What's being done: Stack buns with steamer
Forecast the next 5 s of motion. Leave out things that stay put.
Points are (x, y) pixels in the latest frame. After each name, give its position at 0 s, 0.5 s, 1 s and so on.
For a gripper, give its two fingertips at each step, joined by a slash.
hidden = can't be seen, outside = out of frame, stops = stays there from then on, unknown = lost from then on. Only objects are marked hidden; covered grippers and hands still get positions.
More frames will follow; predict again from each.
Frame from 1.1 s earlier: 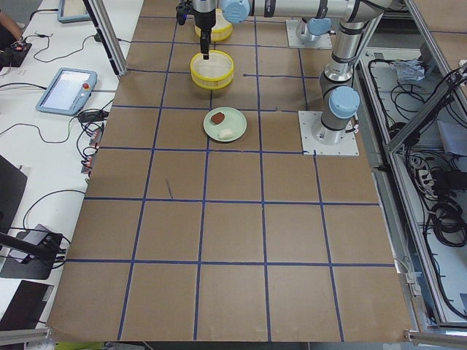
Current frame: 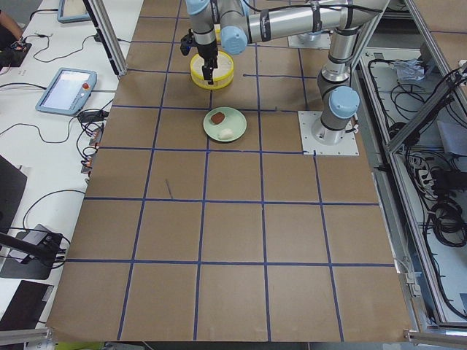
white bun: (225, 133) (225, 133) (225, 133) (225, 133) (211, 106) (198, 80) (204, 75) (209, 70) hidden hidden hidden
yellow steamer tray: (213, 25) (213, 25) (213, 25) (213, 25) hidden hidden hidden (210, 21) (203, 25) (198, 32) (203, 47)
left gripper: (211, 84)/(208, 79) (214, 101)/(210, 96) (218, 118)/(213, 114) (221, 135)/(215, 131) (209, 107)/(204, 103) (198, 80)/(193, 75) (204, 72)/(199, 68) (208, 68)/(204, 65) (204, 91)/(199, 87) (203, 110)/(197, 106) (213, 119)/(206, 115)
right gripper: outside outside outside (215, 13)/(215, 9) (215, 14)/(215, 10) (215, 14)/(214, 11) (212, 11)/(211, 8) (209, 10)/(208, 7) (205, 15)/(205, 11) (203, 22)/(203, 18) (209, 37)/(209, 33)

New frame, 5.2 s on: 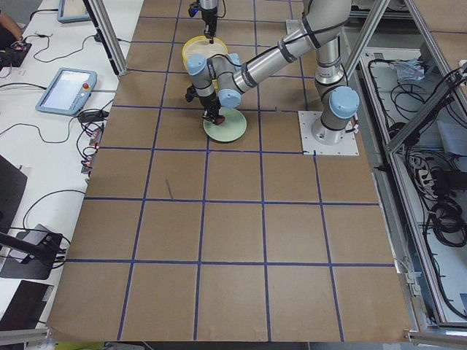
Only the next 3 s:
brown bun: (217, 118) (211, 107) (201, 68) (199, 62) (198, 61) (195, 60) (193, 60)
left gripper: (217, 123)/(210, 119) (209, 109)/(204, 105) (203, 71)/(197, 67) (202, 61)/(197, 57) (205, 60)/(201, 55) (208, 58)/(206, 54) (211, 58)/(209, 52)

